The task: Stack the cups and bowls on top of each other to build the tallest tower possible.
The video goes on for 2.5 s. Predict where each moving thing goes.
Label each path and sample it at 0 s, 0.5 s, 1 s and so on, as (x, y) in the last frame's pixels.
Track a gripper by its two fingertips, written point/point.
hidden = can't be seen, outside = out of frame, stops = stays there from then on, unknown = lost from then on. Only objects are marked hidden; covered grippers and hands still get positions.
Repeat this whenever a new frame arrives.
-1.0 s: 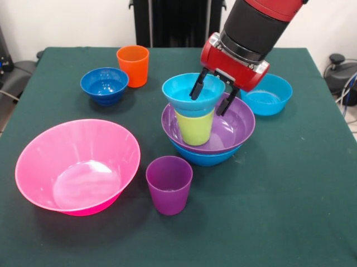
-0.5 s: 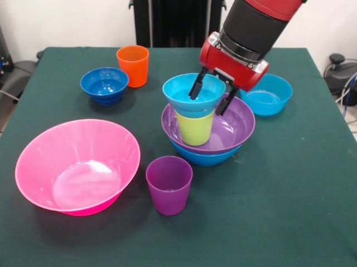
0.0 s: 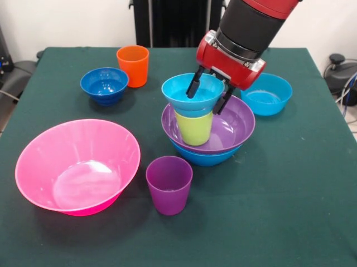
gripper: (214, 111)/(195, 99) (217, 113)/(197, 101) (224, 114)/(203, 102) (234, 110)/(211, 99) (245, 109)/(222, 98) (251, 123)/(225, 112)

